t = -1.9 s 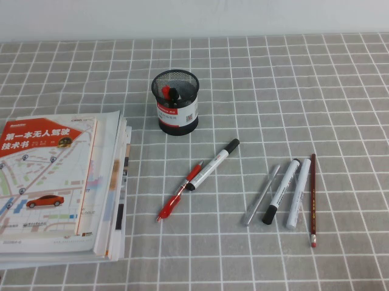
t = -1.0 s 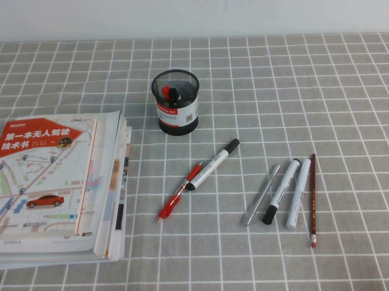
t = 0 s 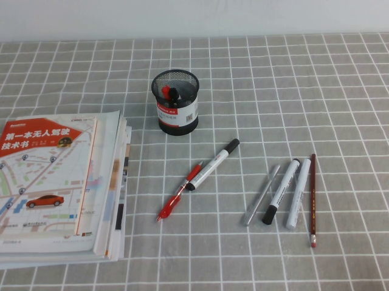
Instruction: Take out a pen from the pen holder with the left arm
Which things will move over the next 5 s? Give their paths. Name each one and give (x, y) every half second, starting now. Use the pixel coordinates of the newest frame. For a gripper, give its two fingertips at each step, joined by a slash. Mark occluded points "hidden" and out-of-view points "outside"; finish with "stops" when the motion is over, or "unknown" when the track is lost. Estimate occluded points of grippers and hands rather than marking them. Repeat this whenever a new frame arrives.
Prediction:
black robot gripper: outside outside (100, 75)/(101, 86) (131, 79)/(148, 102) (141, 85)/(156, 107) (149, 76)/(163, 99) (160, 84)/(170, 100) (170, 91)/(174, 98) (172, 90)/(175, 98) (168, 84)/(178, 104) (176, 84)/(187, 103)

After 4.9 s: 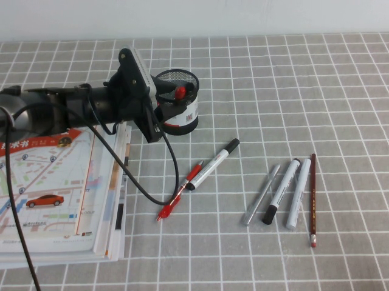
black pen with red cap: (179, 108) (176, 104) (174, 99) (172, 89) (170, 0) (188, 89) (219, 131) (251, 173) (250, 182) (248, 190) (248, 193)
black robot gripper: (176, 87)/(187, 105) (177, 73)/(185, 92) (177, 73)/(184, 85) (178, 61)/(184, 69) outside (201, 32)/(199, 44) (235, 80)/(234, 93) (269, 129)/(268, 143) (271, 99)/(270, 116) (273, 70)/(271, 89) (224, 74)/(219, 112)

